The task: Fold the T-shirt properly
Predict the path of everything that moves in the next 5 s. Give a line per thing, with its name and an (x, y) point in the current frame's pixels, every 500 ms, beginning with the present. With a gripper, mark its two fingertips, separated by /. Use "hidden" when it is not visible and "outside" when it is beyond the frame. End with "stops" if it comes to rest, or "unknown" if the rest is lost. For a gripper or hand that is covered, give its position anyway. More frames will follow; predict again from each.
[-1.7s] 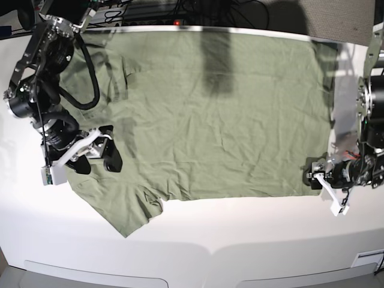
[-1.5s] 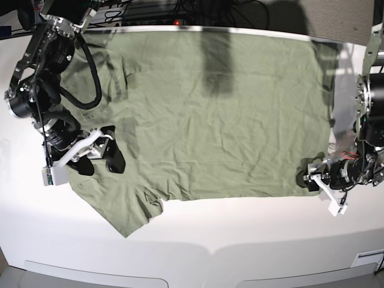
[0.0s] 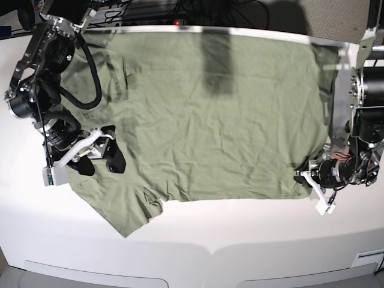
green T-shirt: (191, 119) (191, 120) (191, 120) (191, 120) (190, 120) (190, 121) (190, 123) (190, 130) (190, 128) (191, 119) (189, 108)
robot's left gripper: (295, 175)/(294, 175) (295, 178)/(294, 178) (295, 177)/(294, 177) (295, 176)/(294, 176) (295, 176)/(294, 176) (295, 176)/(294, 176) (295, 178)/(294, 178) (295, 190)/(294, 190) (314, 195)/(313, 195) (320, 173)/(319, 173) (330, 163)/(329, 163)
robot's right gripper: (123, 171)/(96, 179) (109, 182)/(80, 189) (86, 205)/(63, 204) (78, 182)/(57, 181) (90, 176)/(72, 176) (77, 178)/(77, 178) (77, 193)/(77, 193) (80, 196)/(80, 196) (71, 175)/(70, 176) (55, 173)/(55, 174) (58, 147)/(57, 147)

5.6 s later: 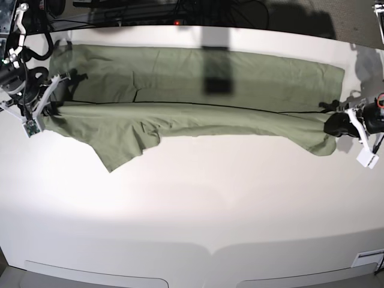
green T-shirt: (187, 96) (186, 93) (189, 92) (191, 90) (194, 88) (195, 86) (195, 86) (195, 88) (191, 125) (187, 134) (187, 134)
robot's left gripper: (327, 128)/(326, 128) (326, 127)/(326, 127) (332, 120)/(331, 119) (333, 111)/(332, 111) (338, 107)/(337, 107) (341, 115)/(335, 112) (323, 127)/(312, 122) (291, 89)/(279, 87) (285, 123)/(275, 122) (286, 144)/(276, 145) (284, 145)/(275, 146)
robot's right gripper: (52, 116)/(51, 116) (50, 104)/(50, 104) (68, 95)/(67, 95) (66, 87)/(66, 88) (69, 76)/(59, 80) (83, 85)/(73, 90) (90, 132)/(79, 136) (110, 106)/(100, 109) (105, 145)/(96, 146) (99, 158)/(90, 159) (95, 209)/(78, 210)

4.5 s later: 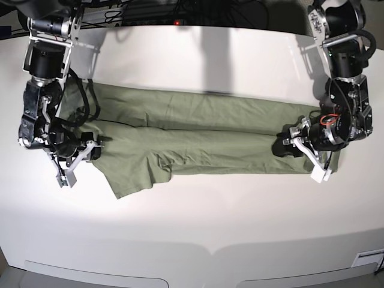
green T-shirt: (187, 134) (187, 134) (187, 134) (187, 134) (188, 133) (190, 132) (193, 131) (192, 125) (189, 118) (187, 114) (187, 110)
robot's left gripper: (286, 144)/(276, 145) (284, 145)/(275, 146) (283, 145)/(274, 146) (283, 144)/(274, 146) (283, 144)/(274, 146) (284, 144)/(274, 145) (286, 144)/(276, 145) (317, 163)/(307, 164) (318, 168)/(308, 169) (306, 163)/(296, 164) (283, 170)/(275, 172)
robot's right gripper: (99, 158)/(90, 159) (95, 209)/(78, 210) (109, 194)/(94, 192) (130, 185)/(121, 184) (130, 184)/(129, 184) (146, 172)/(145, 172) (151, 130)/(150, 131) (140, 85)/(139, 86) (112, 56)/(112, 57) (100, 53)/(95, 59) (121, 90)/(107, 104)

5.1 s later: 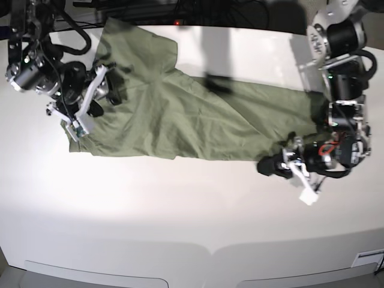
green T-shirt: (187, 110) (187, 114) (188, 116) (190, 116) (192, 115) (191, 118) (185, 125) (185, 128) stops
robot's left gripper: (268, 165)/(260, 166) (257, 146)/(247, 145) (281, 140)/(271, 137) (299, 133)/(291, 132) (320, 152)/(311, 149) (311, 128)/(302, 125) (293, 142)/(284, 139) (302, 151)/(292, 147) (327, 177)/(309, 172) (333, 151)/(314, 145) (334, 154)/(316, 149)
robot's right gripper: (124, 103)/(109, 115) (127, 114)/(114, 119) (127, 117)/(114, 122) (127, 117)/(114, 122) (133, 123)/(121, 129) (142, 135)/(129, 140) (135, 146)/(123, 148) (120, 136)/(108, 138) stops

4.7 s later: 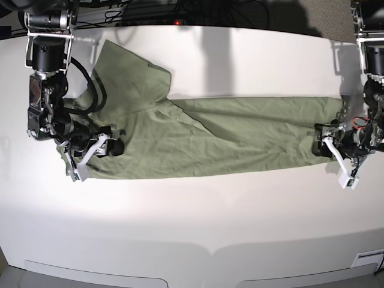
robot's left gripper: (333, 154)/(314, 149) (332, 153)/(319, 150) (321, 150)/(321, 150) (326, 153)/(325, 153) (342, 126)/(342, 125) (344, 117)/(343, 117) (359, 131)/(348, 122) (345, 158)/(333, 151) (315, 156)/(301, 152) (312, 128)/(299, 125) (311, 129)/(298, 124)
robot's right gripper: (120, 137)/(108, 139) (120, 137)/(108, 139) (120, 137)/(108, 139) (119, 137)/(107, 139) (119, 137)/(107, 139) (119, 137)/(107, 139) (119, 137)/(107, 139) (119, 137)/(107, 139) (119, 137)/(107, 139) (119, 138)/(107, 140) (136, 166)/(123, 169)

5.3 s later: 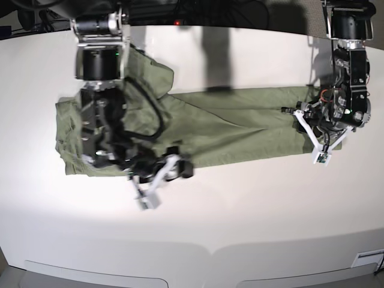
robot's left gripper: (311, 130)/(298, 126) (309, 129)/(297, 124) (325, 131)/(313, 125) (333, 126)/(320, 119) (327, 110)/(326, 110) (334, 112)/(331, 111) (332, 107)/(320, 101) (327, 110)/(327, 110) (334, 102)/(319, 94) (325, 103)/(325, 103) (326, 110)/(316, 105)
robot's right gripper: (192, 176)/(179, 182) (213, 151)/(200, 158) stops

